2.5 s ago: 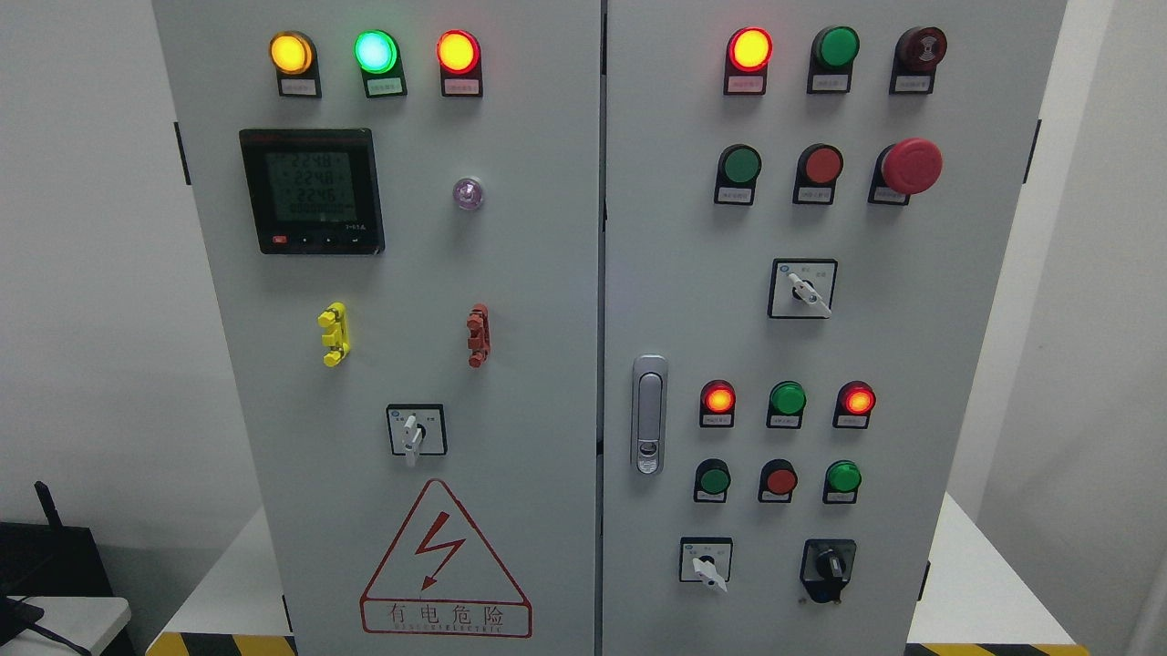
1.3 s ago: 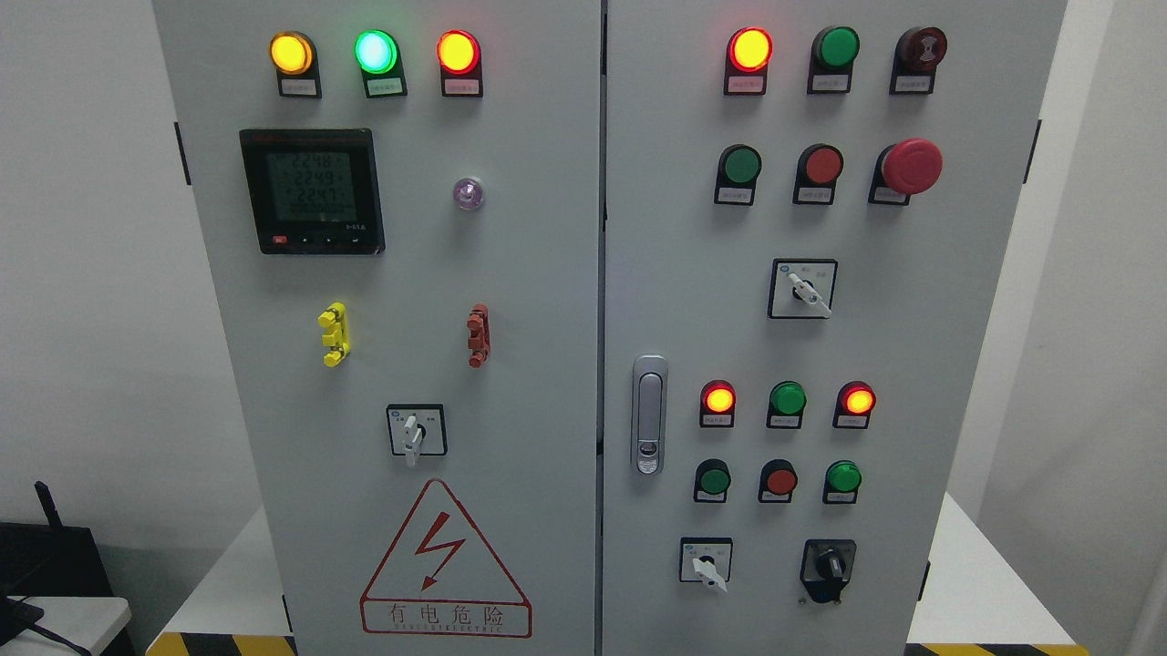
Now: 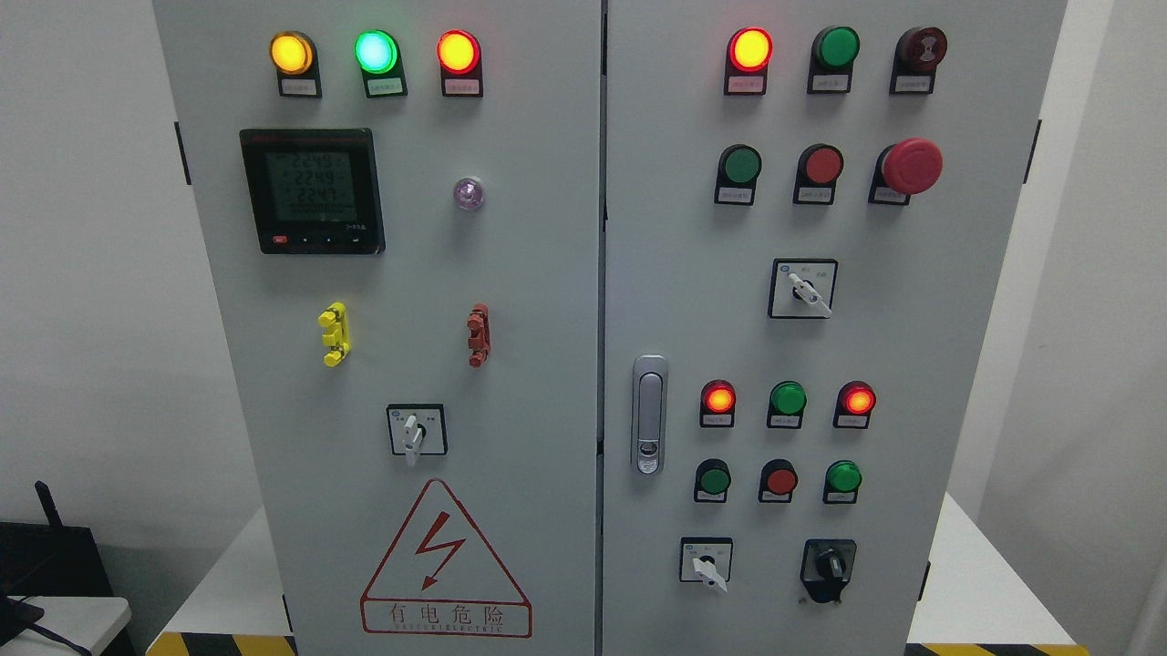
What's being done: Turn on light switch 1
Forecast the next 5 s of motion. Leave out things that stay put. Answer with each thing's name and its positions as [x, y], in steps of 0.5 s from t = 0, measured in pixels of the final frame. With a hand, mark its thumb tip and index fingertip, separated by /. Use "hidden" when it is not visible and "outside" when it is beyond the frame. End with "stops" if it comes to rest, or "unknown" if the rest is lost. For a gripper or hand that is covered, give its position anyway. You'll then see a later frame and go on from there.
grey robot hand: outside outside outside outside outside [117, 642]/[148, 584] [227, 616]/[269, 548] [305, 588]/[347, 539] [339, 557]/[373, 533] [370, 532]/[387, 529] [401, 517]/[394, 526]

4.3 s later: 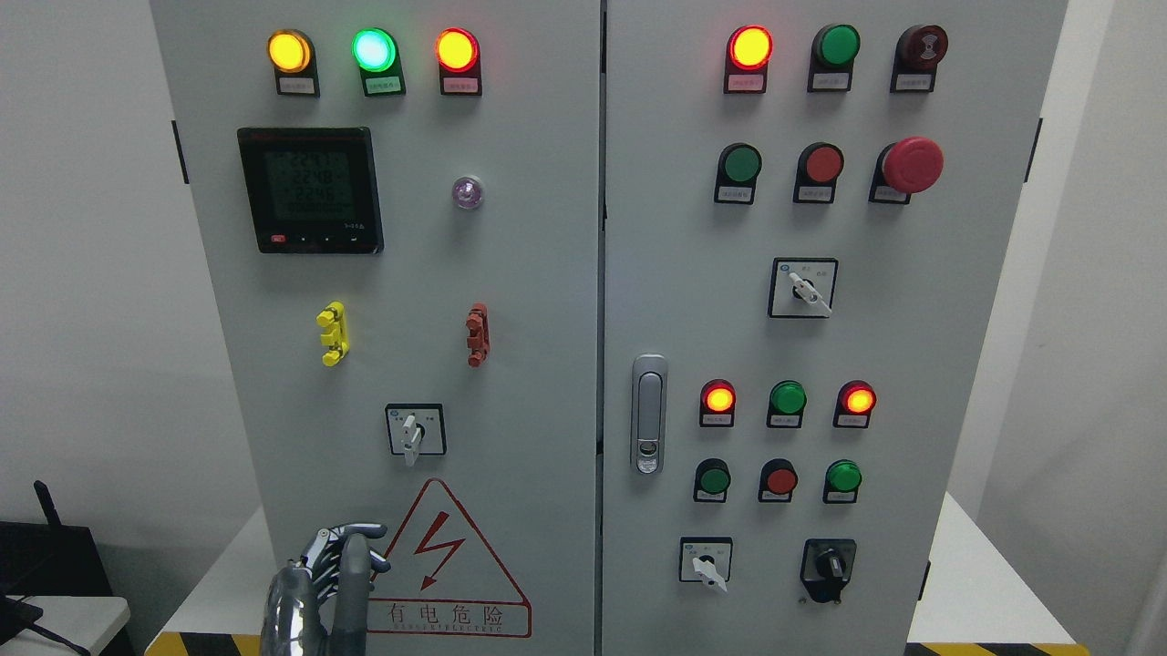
grey robot hand: [357, 538]/[385, 530] [389, 523]/[392, 527] [414, 512]/[400, 524] [417, 499]/[405, 515] [416, 474]/[403, 490] [421, 459]/[399, 470] [418, 450]/[398, 463] [419, 445]/[399, 458] [421, 440]/[401, 454] [419, 432]/[401, 450] [420, 428]/[402, 449]

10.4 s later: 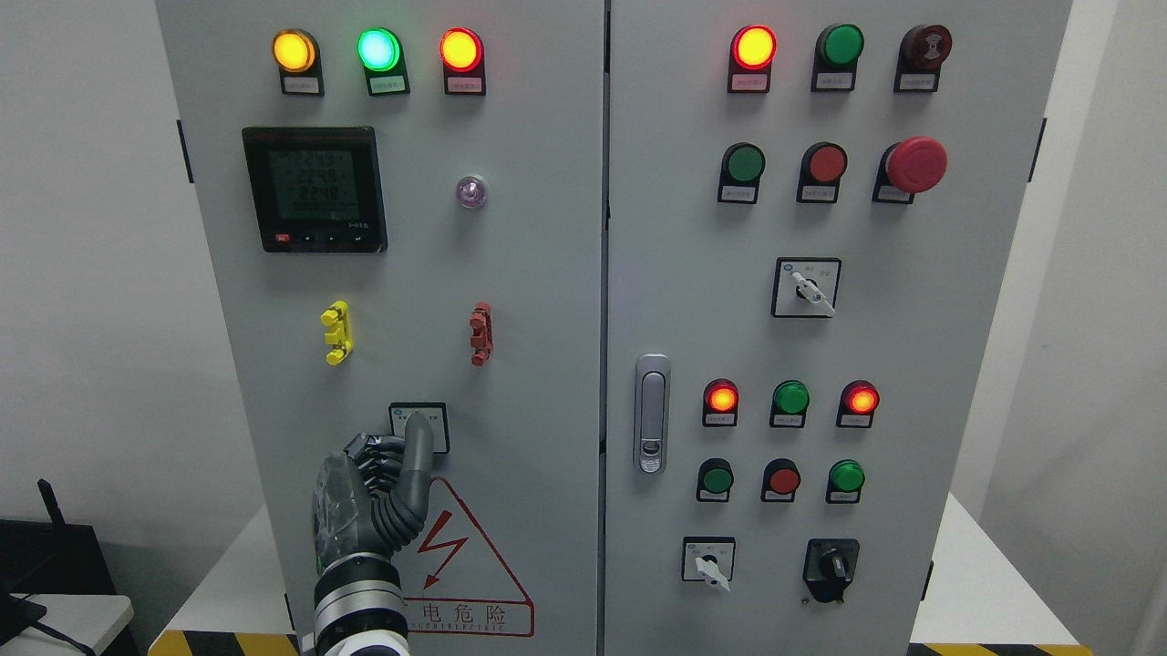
grey robot hand: [418, 415]/[407, 445] [423, 417]/[410, 445] [421, 420]/[409, 444] [411, 422]/[402, 443] [402, 417]/[403, 443] [409, 414]/[402, 444] [418, 413]/[401, 447] [418, 419]/[401, 451] [417, 435]/[399, 462] [390, 552]/[365, 562] outside

